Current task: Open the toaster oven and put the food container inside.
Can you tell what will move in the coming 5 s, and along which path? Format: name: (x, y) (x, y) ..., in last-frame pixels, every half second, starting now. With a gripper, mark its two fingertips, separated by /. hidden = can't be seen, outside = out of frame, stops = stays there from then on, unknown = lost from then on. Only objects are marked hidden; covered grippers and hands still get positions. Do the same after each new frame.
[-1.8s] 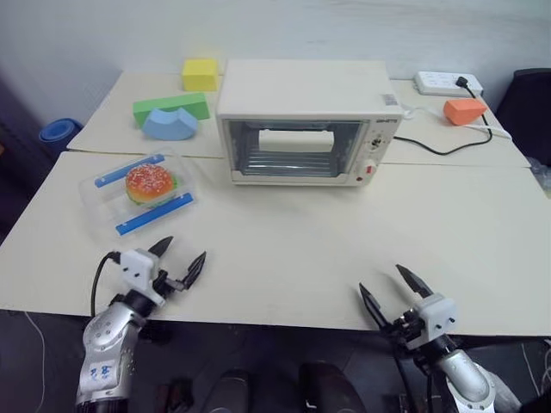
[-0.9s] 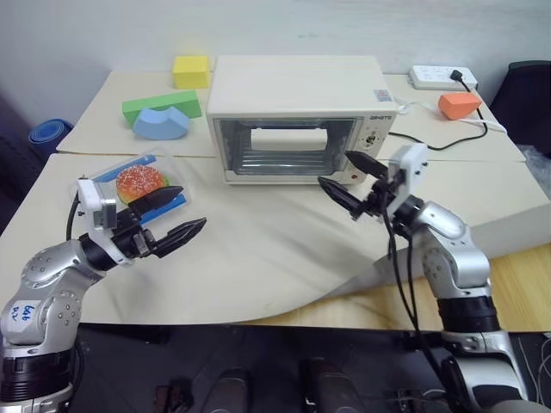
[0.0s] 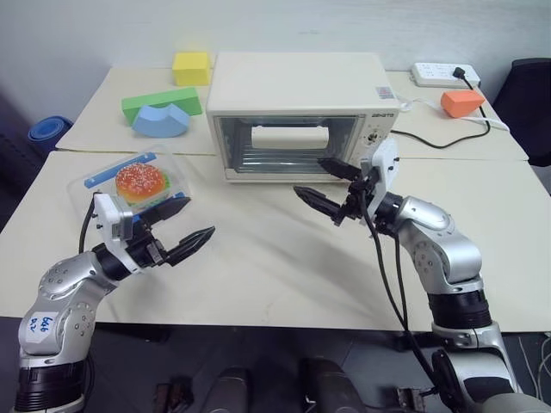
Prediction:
glass toaster oven door with white handle: (284, 147) (279, 146) (279, 146) (280, 164) (282, 177) (283, 184) (284, 197) (284, 211) (295, 211) (282, 211) (282, 211)
clear food container with blue clips: (128, 193) (122, 194) (122, 194) (122, 194) (121, 194) (121, 194) (125, 193) (129, 193) (143, 190) (124, 194) (119, 205)
toy hamburger: (141, 184) (136, 186) (135, 186) (135, 186) (134, 186) (134, 186) (138, 185) (142, 184) (155, 181) (137, 185) (132, 196)
left gripper: (191, 199)/(215, 227) (192, 197)/(215, 226) (193, 193)/(216, 222) (187, 190)/(208, 216) (200, 167)/(209, 178) (213, 166)/(220, 172) (195, 182)/(212, 197) (176, 199)/(203, 223) (4, 264)/(48, 259) (88, 210)/(90, 214) (80, 217)/(82, 221)
right gripper: (317, 160)/(293, 187) (315, 140)/(289, 168) (319, 141)/(293, 167) (316, 167)/(290, 197) (314, 188)/(288, 221) (324, 193)/(300, 227) (345, 194)/(321, 230) (365, 194)/(343, 233) (336, 200)/(318, 244) (343, 200)/(325, 244) (346, 198)/(325, 241)

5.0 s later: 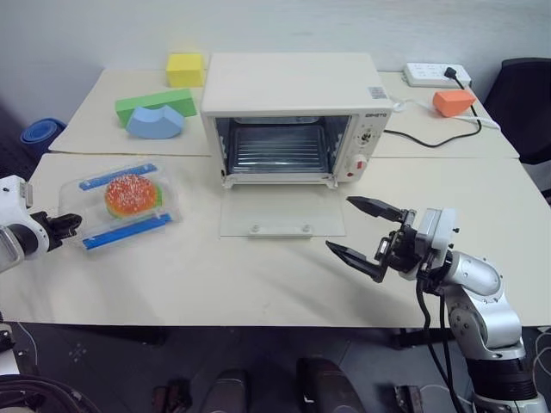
glass toaster oven door with white handle: (282, 211) (284, 211) (288, 211) (287, 211) (291, 211) (294, 211) (287, 211) (284, 211) (283, 211) (283, 204) (284, 168)
clear food container with blue clips: (119, 205) (183, 196) (255, 192) (277, 193) (285, 194) (289, 187) (285, 165) (284, 145) stops
toy hamburger: (132, 196) (191, 189) (259, 186) (282, 189) (293, 190) (297, 184) (292, 159) (291, 137) stops
left gripper: (80, 217)/(82, 221) (136, 196)/(137, 200) (201, 184)/(203, 187) (226, 172)/(228, 177) (225, 188)/(228, 193) (230, 216)/(232, 219) (253, 186)/(255, 188) (245, 168)/(248, 171) (216, 191)/(221, 207) (185, 204)/(197, 243) (173, 177)/(194, 209)
right gripper: (346, 198)/(325, 241) (360, 215)/(339, 254) (376, 229)/(353, 266) (379, 223)/(353, 260) (356, 231)/(339, 255) (320, 236)/(319, 239) (319, 195)/(319, 198) (323, 175)/(322, 178) (337, 199)/(336, 202) (347, 217)/(346, 220) (342, 168)/(339, 174)

